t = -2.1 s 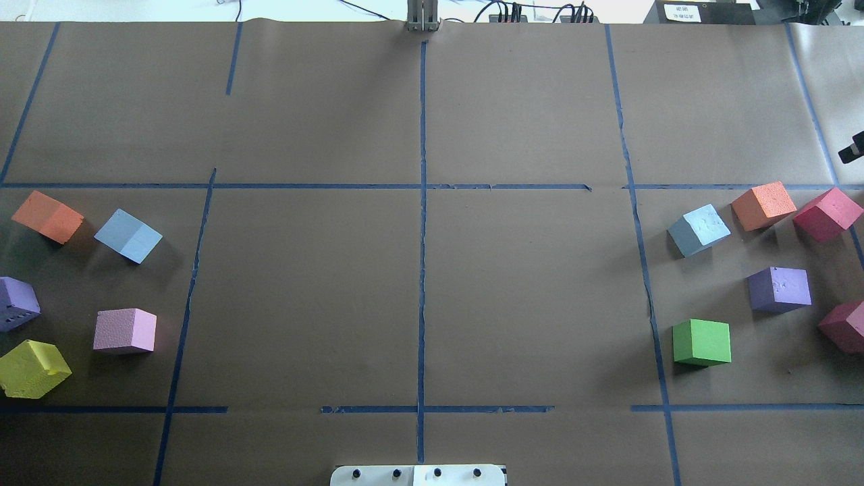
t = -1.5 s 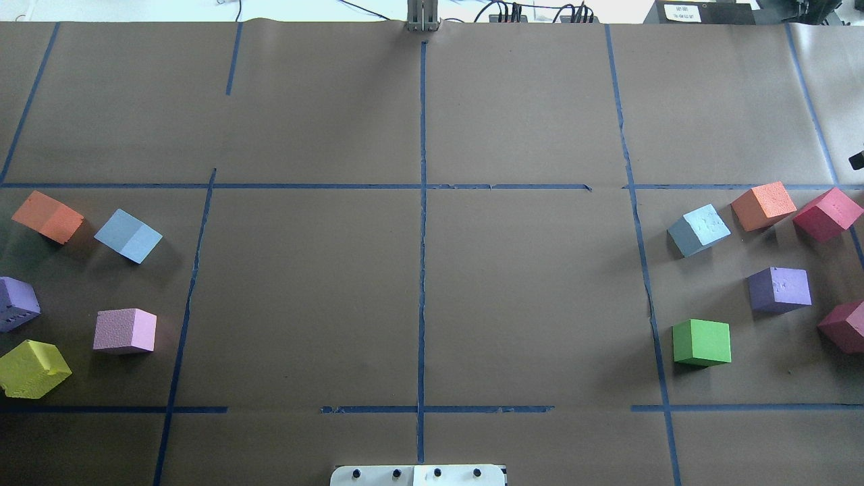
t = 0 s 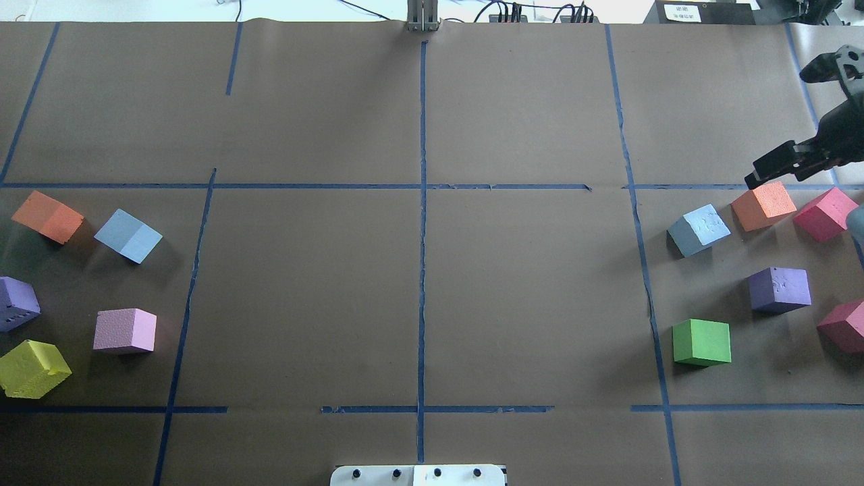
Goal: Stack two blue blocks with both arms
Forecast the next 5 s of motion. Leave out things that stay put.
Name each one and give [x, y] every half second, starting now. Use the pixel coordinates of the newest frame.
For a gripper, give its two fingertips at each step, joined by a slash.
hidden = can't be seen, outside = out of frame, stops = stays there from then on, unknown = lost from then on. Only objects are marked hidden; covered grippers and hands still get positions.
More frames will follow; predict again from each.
light blue block: [698, 231] [698, 231] [698, 231] [698, 231] [692, 228] [595, 212] [481, 219] [440, 233] [424, 243] [423, 247] [423, 250]
robot's right gripper: [733, 193]/[780, 185] [701, 217]/[747, 206] [685, 230]/[728, 216] [678, 242]/[719, 227] [683, 240]/[709, 231] [578, 218]/[607, 217] [454, 220]/[482, 226] [419, 232]/[446, 238] [412, 250]/[439, 254] [404, 256]/[442, 258] [420, 235]/[472, 240]

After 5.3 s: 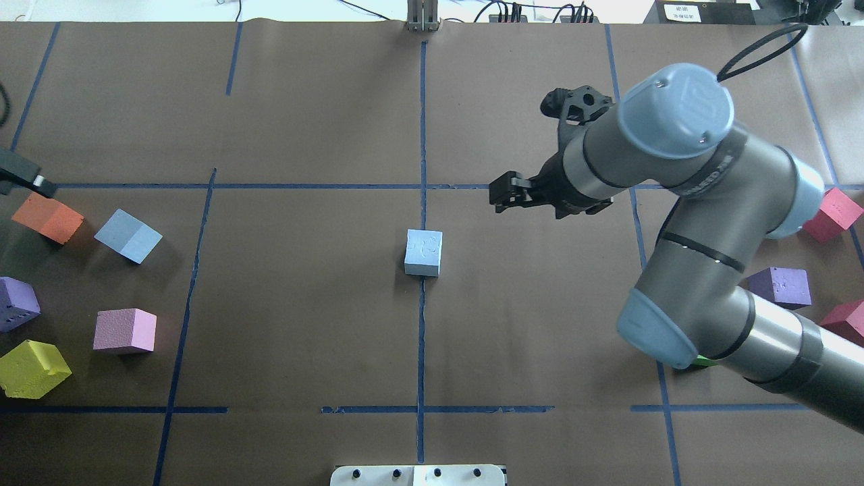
light blue block: [128, 236] [128, 236] [128, 236] [128, 236] [128, 236] [128, 236] [137, 229] [159, 212] [257, 207] [376, 207] [405, 221]
robot's left gripper: [10, 191]/[50, 194] [80, 184]/[121, 196] [99, 203]/[141, 220] [103, 215]/[144, 233] [108, 220]/[149, 240] [114, 231]/[154, 250] [117, 235]/[151, 252] [148, 220]/[172, 230] [245, 200]/[274, 205] [361, 211]/[392, 211] [391, 223]/[422, 222]
robot's right gripper: [492, 209]/[547, 215] [537, 204]/[591, 207] [540, 205]/[594, 207] [540, 206]/[593, 208] [540, 207]/[593, 209] [540, 208]/[594, 210] [541, 208]/[594, 210] [540, 206]/[594, 208] [581, 174]/[635, 179] [646, 165]/[699, 166] [650, 165]/[704, 166]

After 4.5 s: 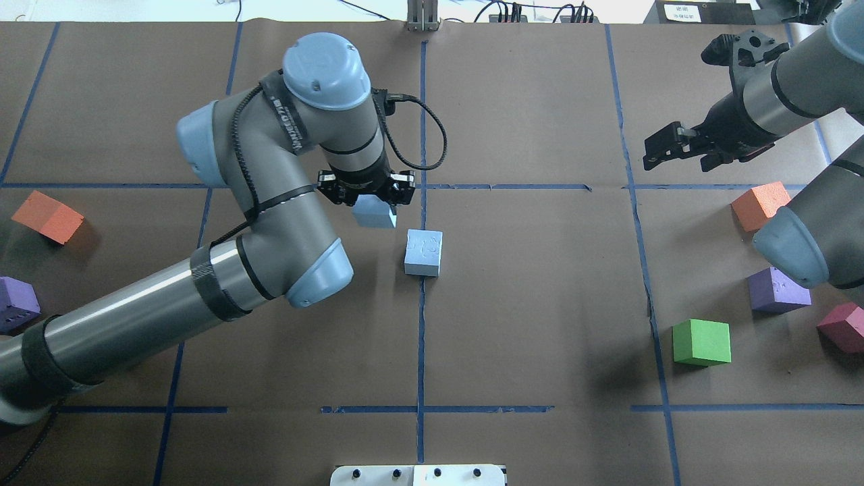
light blue block: [374, 207] [404, 220] [416, 230] [420, 235] [422, 238] stops
robot's left gripper: [357, 210]/[388, 210] [390, 222]/[421, 221] [405, 234]/[435, 234] [402, 239]/[432, 238] [404, 240]/[434, 239] [408, 248]/[438, 247] [409, 251]/[439, 250] [403, 250]/[443, 250] [398, 246]/[453, 246] [329, 213]/[389, 215] [126, 168]/[181, 188]
robot's right gripper: [645, 165]/[698, 166] [650, 165]/[704, 166] [650, 165]/[704, 166] [650, 166]/[704, 166] [651, 166]/[704, 167] [651, 167]/[704, 168] [651, 167]/[704, 168] [651, 167]/[704, 168] [652, 168]/[705, 169] [669, 157]/[722, 158] [792, 136]/[844, 131]

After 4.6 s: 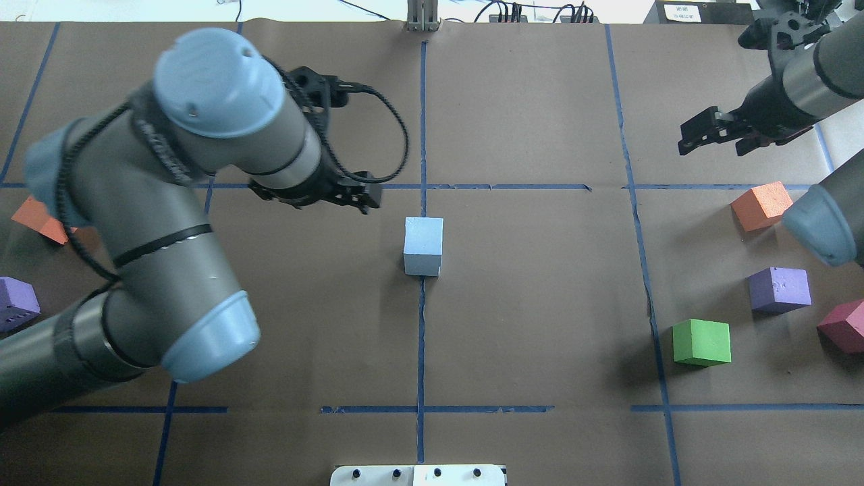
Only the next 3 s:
robot's left gripper: [293, 201]/[353, 207] [75, 159]/[129, 182] outside outside outside outside outside
robot's right gripper: [686, 149]/[739, 148] [819, 139]/outside outside stops

